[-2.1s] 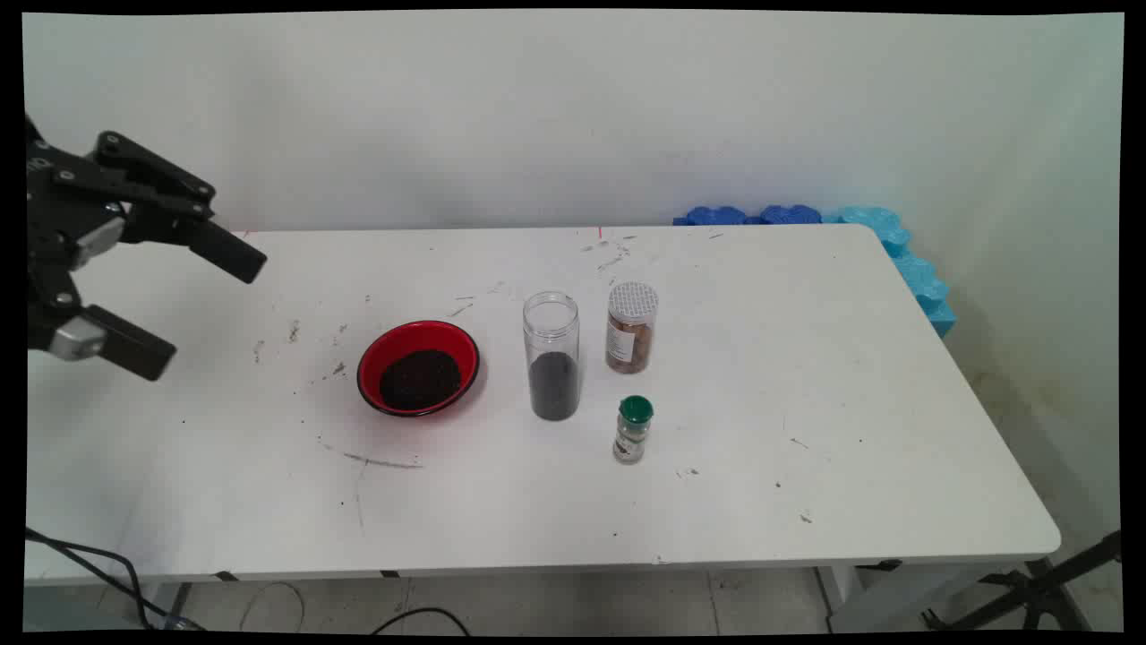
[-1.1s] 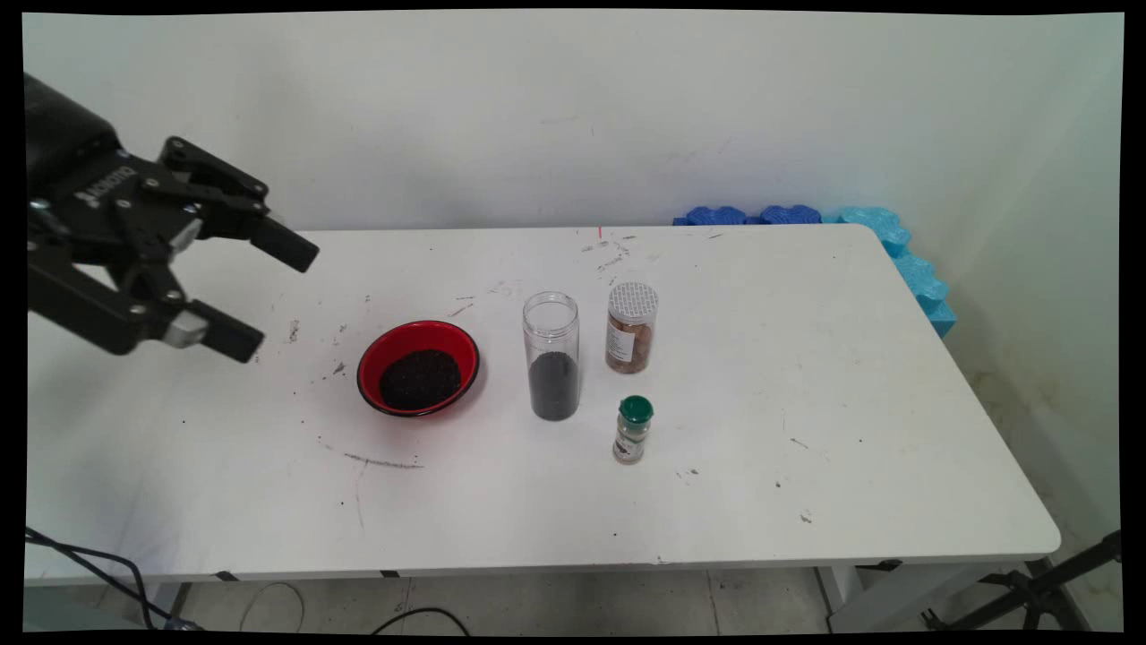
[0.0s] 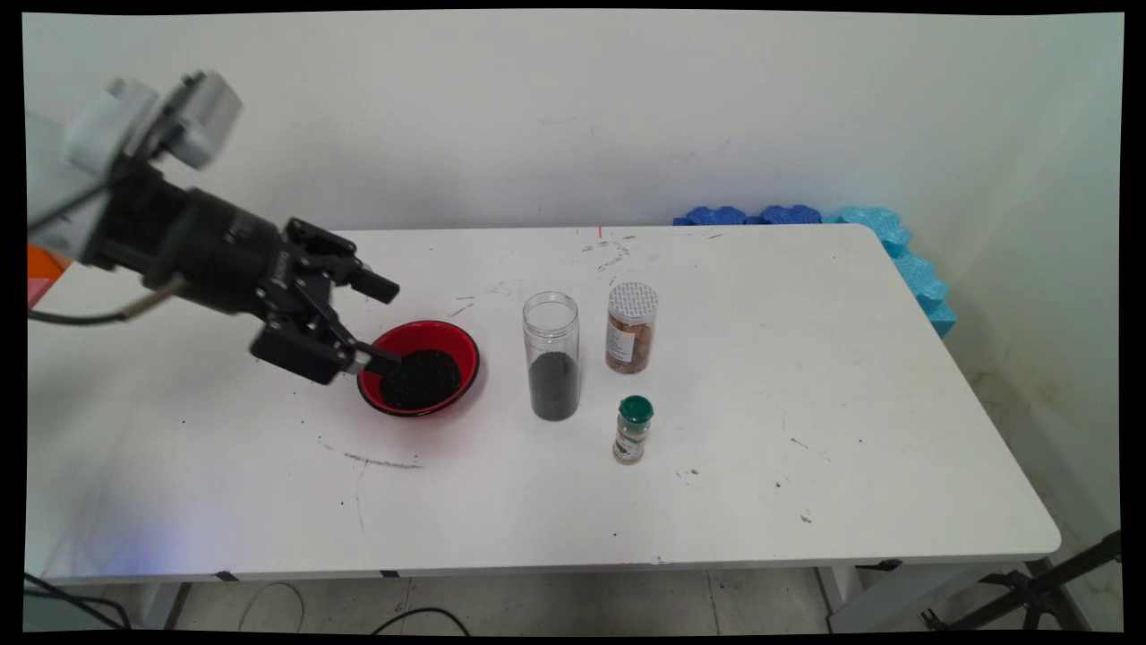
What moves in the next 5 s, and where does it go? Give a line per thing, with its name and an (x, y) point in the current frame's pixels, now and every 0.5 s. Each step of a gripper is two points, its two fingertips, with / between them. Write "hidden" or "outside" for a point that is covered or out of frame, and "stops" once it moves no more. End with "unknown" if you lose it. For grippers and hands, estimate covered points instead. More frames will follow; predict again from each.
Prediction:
clear jar with black grains: (552, 355) (552, 355) (552, 355) (552, 355) (552, 357) (552, 360) (534, 361) (480, 366) (422, 376) (379, 383) (352, 388)
black two-finger gripper: (394, 294)/(394, 367) (429, 304)/(439, 372) (464, 308)/(480, 371) (499, 312)/(520, 370) (523, 317)/(544, 369) (536, 325)/(554, 368) (526, 325)/(541, 367) (473, 323)/(483, 371) (417, 326)/(420, 376) (376, 331)/(372, 379) (352, 335)/(345, 374)

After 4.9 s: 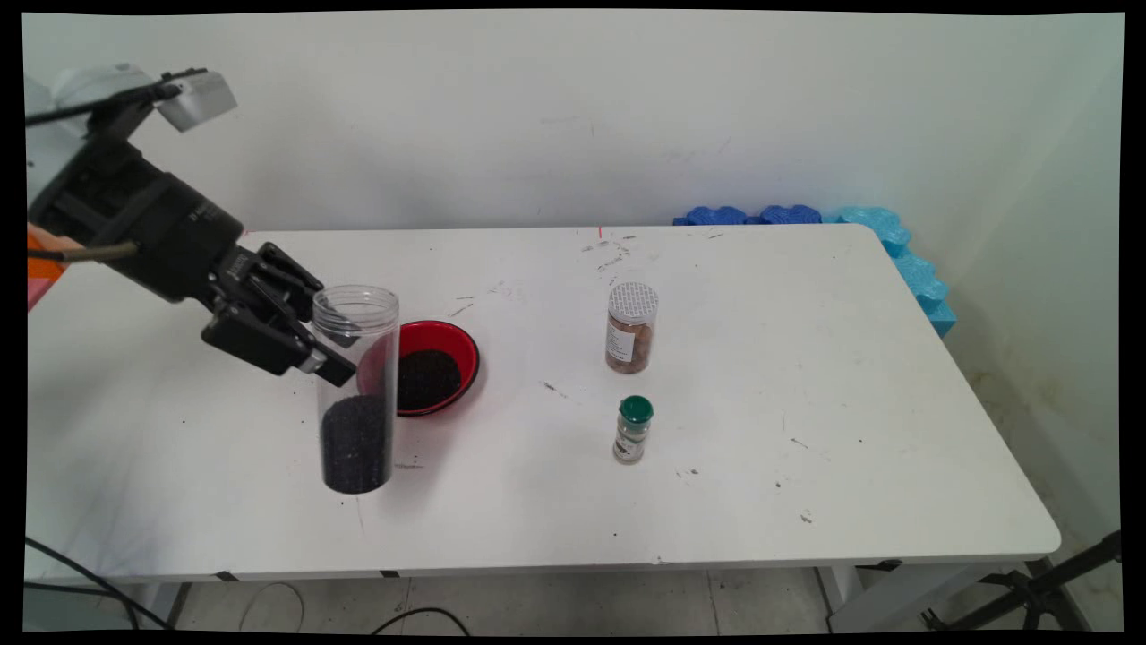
clear jar with black grains: (356, 387) (340, 390) (343, 385) (360, 379) (377, 374) (380, 373) (388, 367) (395, 358) (399, 348) (405, 335) (411, 320)
black two-finger gripper: (356, 335)/(349, 376) (340, 337)/(332, 366) (342, 333)/(339, 349) (357, 335)/(361, 336) (361, 341)/(380, 325) (354, 349)/(382, 319) (353, 351)/(390, 309) (355, 350)/(395, 301) (355, 348)/(395, 295) (358, 343)/(397, 286) (362, 333)/(398, 275)

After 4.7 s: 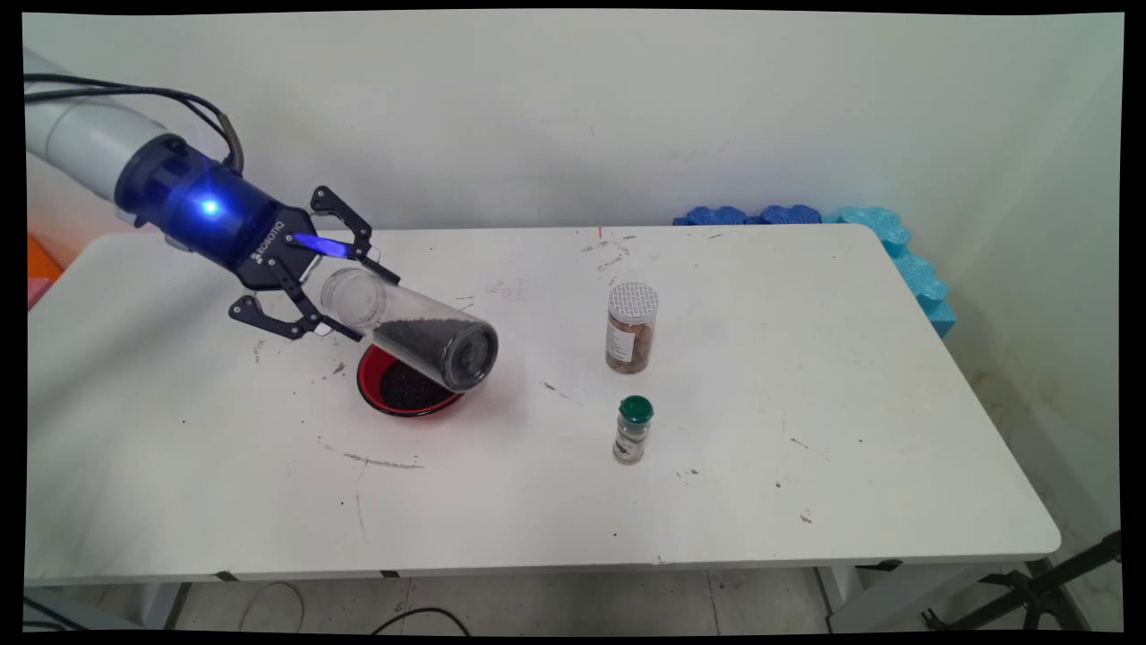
clear jar with black grains: (408, 328) (413, 312) (418, 299) (423, 291) (432, 280) (441, 269) (449, 265) (450, 272) (447, 287) (443, 301) (445, 299)
black two-finger gripper: (360, 339)/(398, 281) (364, 328)/(399, 270) (368, 320)/(399, 261) (373, 314)/(403, 257) (383, 306)/(410, 251) (394, 299)/(417, 245) (402, 297)/(424, 242) (404, 300)/(427, 245) (404, 307)/(430, 253) (403, 313)/(432, 261) (409, 301)/(437, 257)

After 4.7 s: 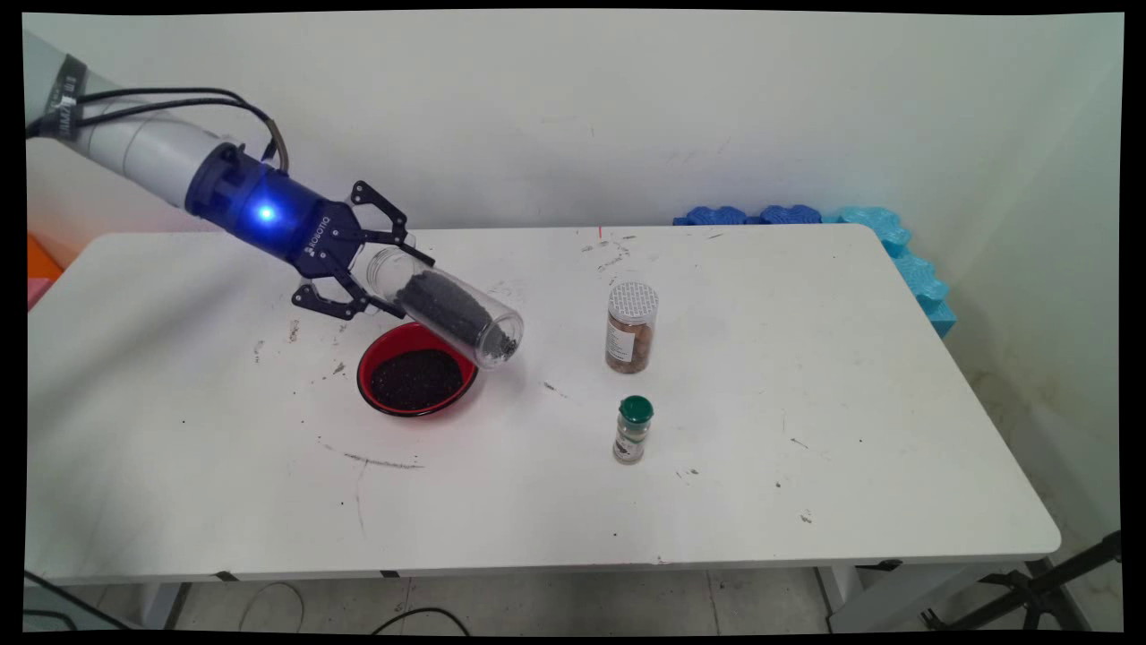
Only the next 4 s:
clear jar with black grains: (442, 306) (447, 296) (452, 286) (458, 276) (478, 278) (504, 280) (532, 288) (547, 303) (554, 324)
black two-finger gripper: (403, 315)/(433, 263) (412, 294)/(439, 254) (421, 273)/(445, 245) (433, 252)/(453, 237) (468, 244)/(476, 252) (498, 241)/(503, 270) (526, 245)/(531, 286) (542, 263)/(547, 306) (548, 286)/(556, 327)

